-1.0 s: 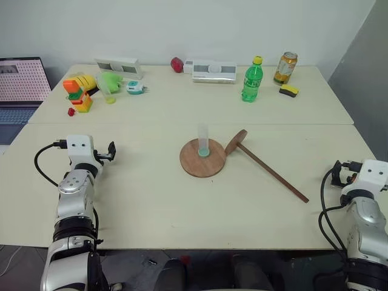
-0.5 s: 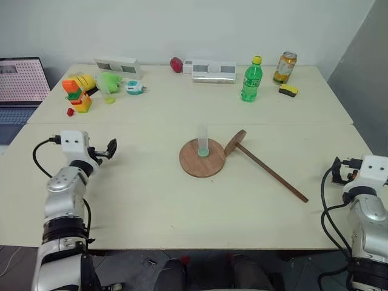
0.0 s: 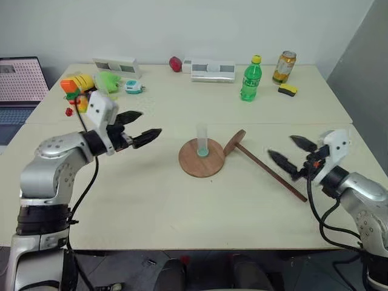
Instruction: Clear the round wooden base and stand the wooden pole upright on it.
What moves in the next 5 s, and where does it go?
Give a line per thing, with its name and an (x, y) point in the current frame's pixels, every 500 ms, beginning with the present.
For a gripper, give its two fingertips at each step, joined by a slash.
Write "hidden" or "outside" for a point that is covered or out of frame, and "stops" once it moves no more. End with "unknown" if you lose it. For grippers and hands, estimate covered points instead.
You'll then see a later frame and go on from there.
clear tube with teal cap: (203, 141) (203, 141) (203, 141) (204, 142) (130, 90) (112, 117) (109, 119) (104, 120) stops
wooden pole with disc top: (261, 162) (261, 162) (261, 162) (261, 162) (259, 162) (265, 164) (263, 163) (259, 162) (260, 162) (261, 163) (238, 131)
left gripper: (143, 113)/(162, 130) (188, 122)/(201, 143) (199, 120)/(210, 138) (207, 125)/(212, 133) (120, 73)/(133, 75) (103, 102)/(112, 101) (128, 111)/(142, 118) (164, 121)/(178, 139) (188, 137)/(199, 163) (191, 144)/(203, 171) (184, 151)/(199, 176)
right gripper: (267, 150)/(290, 136) (230, 163)/(248, 141) (223, 161)/(244, 138) (228, 155)/(249, 134) (212, 150)/(230, 126) (202, 149)/(218, 121) (219, 151)/(233, 127) (238, 154)/(252, 134) (242, 162)/(254, 146) (241, 164)/(251, 153) (223, 126)/(229, 121)

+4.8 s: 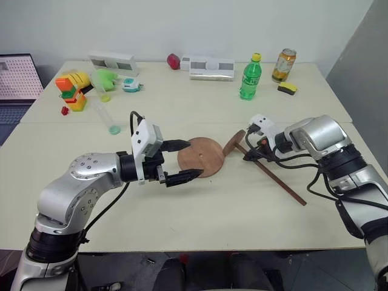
clear tube with teal cap: (107, 118) (101, 121) (102, 120) (102, 120) (102, 120) (102, 120) (103, 120) (104, 121) (104, 121) (105, 124) (107, 127)
wooden pole with disc top: (260, 164) (204, 82) (207, 87) (210, 93) (202, 93) (190, 92) (188, 95) (189, 96) (190, 96) (190, 106) (191, 112)
left gripper: (191, 144)/(204, 171) (173, 162)/(192, 184) (168, 163)/(188, 184) (162, 165)/(184, 185) (161, 164)/(183, 184) (161, 163)/(182, 182) (160, 163)/(182, 182) (159, 163)/(181, 182) (158, 163)/(181, 181) (157, 163)/(179, 180) (155, 162)/(178, 179)
right gripper: (243, 159)/(249, 153) (193, 77)/(198, 73) (199, 82)/(202, 78) (204, 87)/(207, 83) (196, 87)/(200, 83) (181, 85)/(188, 83) (180, 93)/(188, 90) (182, 93)/(189, 91) (182, 94)/(190, 92) (182, 106)/(189, 103) (182, 112)/(190, 109)

